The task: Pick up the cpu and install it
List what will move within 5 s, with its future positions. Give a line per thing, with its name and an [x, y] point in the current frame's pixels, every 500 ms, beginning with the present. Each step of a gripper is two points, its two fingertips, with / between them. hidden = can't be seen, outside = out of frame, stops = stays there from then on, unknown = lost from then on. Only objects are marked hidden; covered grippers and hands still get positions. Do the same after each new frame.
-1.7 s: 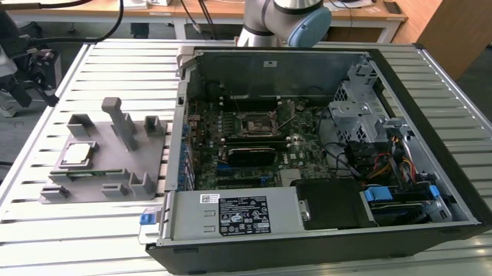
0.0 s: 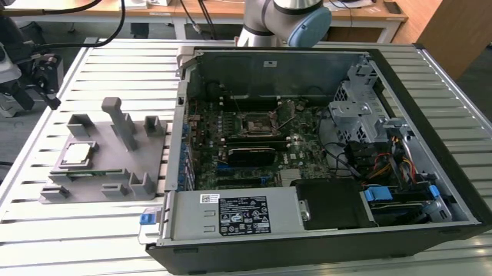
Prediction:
gripper: [59, 110]/[36, 110] [59, 111]/[36, 111] [60, 112]/[37, 112] [60, 113]/[38, 113] [61, 114]/[38, 114] [62, 115]/[39, 115] [63, 116]/[40, 116] [64, 117]/[41, 118] [65, 119]/[43, 119] [66, 120]/[44, 121] [67, 122]/[45, 123]

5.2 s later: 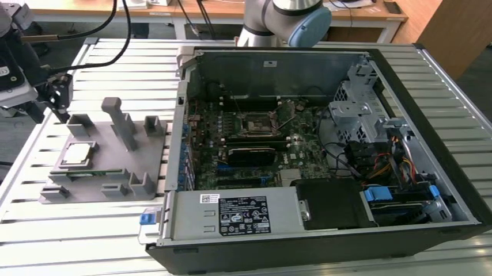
gripper: [68, 124]/[46, 124] [68, 127]/[46, 128] [74, 129]/[42, 130] [78, 130]/[39, 132] [78, 132]/[40, 134] [79, 133]/[41, 135] [80, 134]/[42, 136] [81, 135]/[43, 137] [82, 136]/[44, 139] [83, 138]/[46, 140] [85, 141]/[48, 143]

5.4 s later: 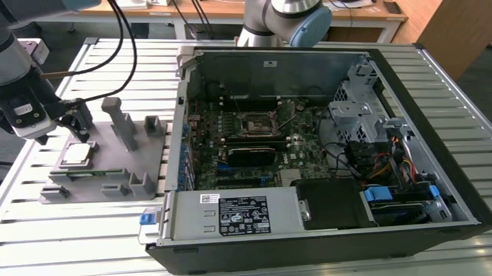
gripper: [86, 142]/[50, 144] [87, 144]/[51, 146] [88, 144]/[52, 147] [88, 145]/[53, 147] [89, 146]/[54, 148] [90, 147]/[55, 149] [92, 149]/[57, 151] [93, 151]/[58, 153] [94, 153]/[60, 154] [94, 154]/[61, 155] [93, 155]/[64, 156]

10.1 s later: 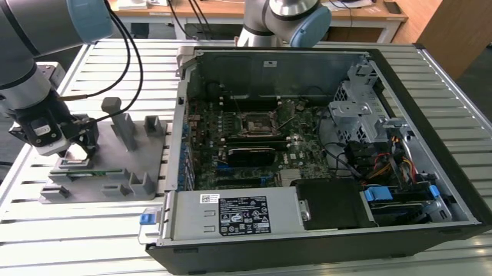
silver square CPU: [77, 153] [77, 153] [77, 153] [74, 150] [72, 148] [71, 147] [71, 146] [70, 144] stops
gripper: [92, 156]/[67, 157] [91, 156]/[69, 157] [90, 155]/[69, 156] [89, 153]/[67, 154] [88, 152]/[65, 153] [87, 151]/[65, 152] [87, 151]/[64, 152] [86, 149]/[63, 150] stops

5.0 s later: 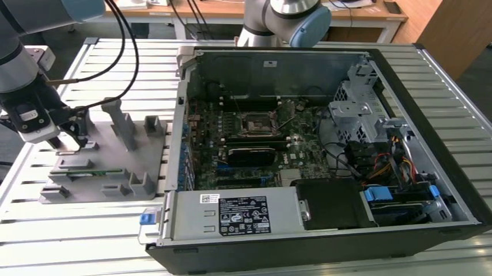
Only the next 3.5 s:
silver square CPU: [68, 143] [67, 141] [66, 140] [65, 139] [64, 138] [62, 136] stops
gripper: [84, 147]/[61, 148] [83, 146]/[60, 146] [82, 144]/[59, 145] [82, 143]/[58, 144] [81, 142]/[57, 143] [80, 141]/[56, 142] stops

